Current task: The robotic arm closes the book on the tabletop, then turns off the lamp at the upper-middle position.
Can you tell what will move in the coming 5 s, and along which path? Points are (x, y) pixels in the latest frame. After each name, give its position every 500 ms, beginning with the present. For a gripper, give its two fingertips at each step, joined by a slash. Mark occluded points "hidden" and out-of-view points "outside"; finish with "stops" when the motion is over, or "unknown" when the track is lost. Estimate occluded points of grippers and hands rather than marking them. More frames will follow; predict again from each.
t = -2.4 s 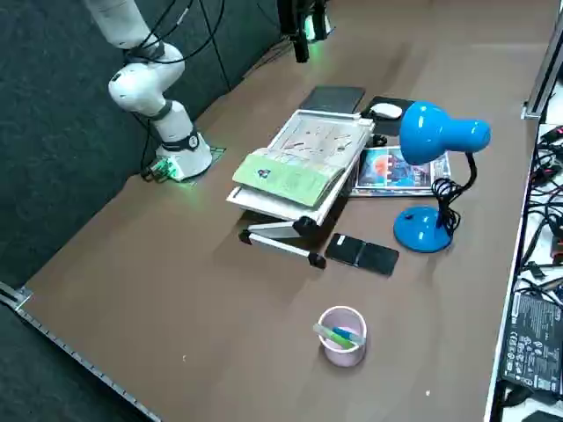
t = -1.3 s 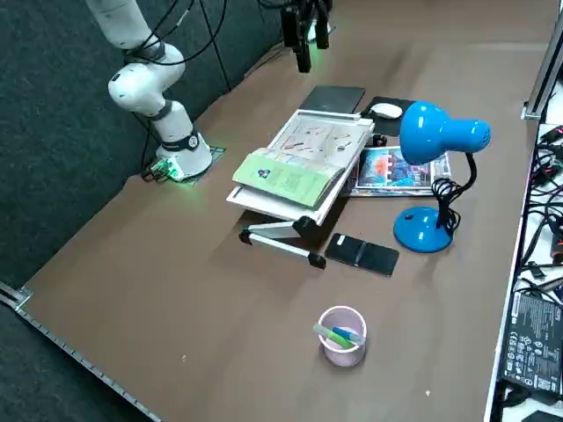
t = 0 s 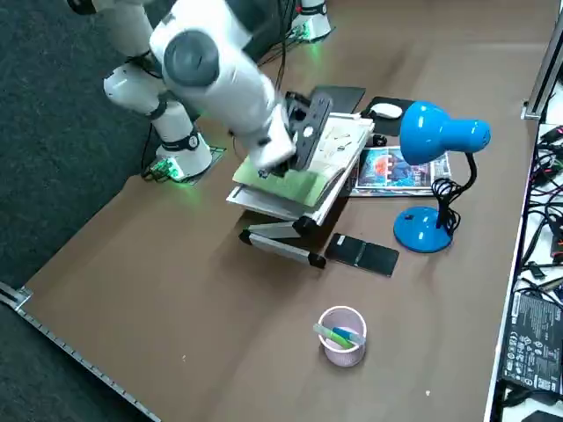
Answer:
colorful paperback book: (301, 159) (301, 159) (301, 159) (301, 159) (301, 159) (302, 158) (303, 156) (303, 149) (304, 143) (304, 137) (304, 130)
gripper: (294, 166)/(310, 128) (287, 189)/(301, 153) (287, 205)/(298, 170) (285, 217)/(295, 182) (290, 213)/(300, 179) (297, 207)/(306, 173) (303, 201)/(310, 172) (313, 181)/(314, 177) (327, 151)/(328, 149) (331, 126)/(331, 125) (331, 112)/(332, 111)

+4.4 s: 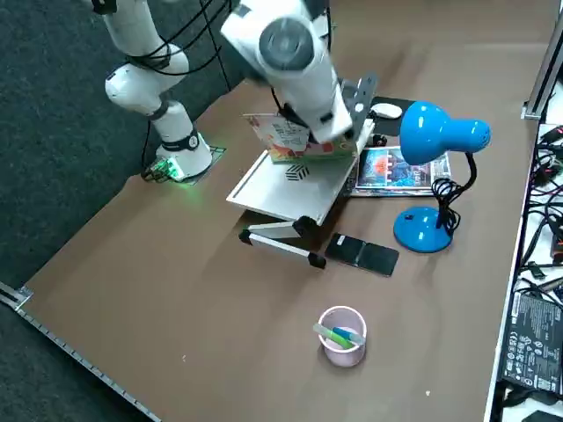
gripper: (331, 129)/(332, 128) (331, 112)/(331, 111) (328, 123)/(328, 122) (327, 124)/(328, 123) (329, 129)/(330, 128) (329, 142)/(330, 141) (331, 138)/(332, 138) (333, 138)/(335, 135) (344, 130)/(348, 122) (355, 114)/(366, 99) (367, 115)/(378, 101)

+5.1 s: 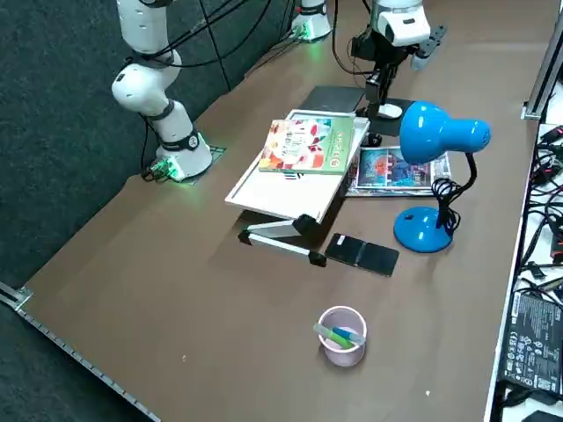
gripper: (372, 115)/(380, 104) (386, 130)/(387, 130) (389, 149)/(389, 149) (390, 162)/(390, 162) (389, 176)/(389, 176) (387, 191)/(387, 190) (387, 201)/(387, 200) (396, 201)/(396, 201) (400, 203)/(400, 203) (404, 202)/(404, 201) (405, 210)/(405, 209)

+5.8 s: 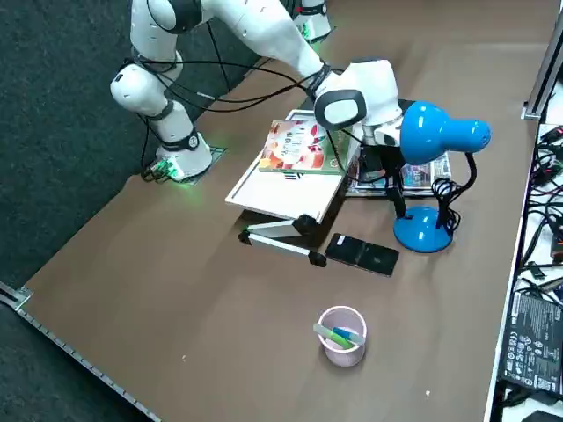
gripper: (402, 213)/(402, 213) (402, 214)/(402, 213) (403, 213)/(403, 212) (404, 212)/(404, 212) (405, 213)/(405, 213) (405, 213)/(405, 213) (407, 208)/(407, 207) (414, 194)/(413, 193) (421, 158)/(421, 158) (412, 125)/(412, 125) (389, 77)/(392, 73)

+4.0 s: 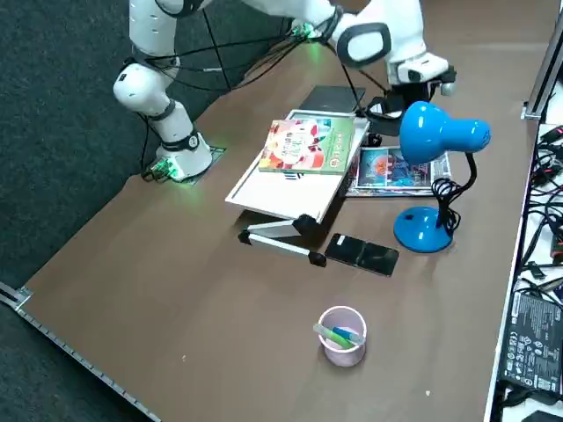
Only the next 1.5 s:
gripper: (421, 158)/(421, 158) (412, 125)/(412, 125) (389, 77)/(392, 73) (346, 49)/(361, 30)

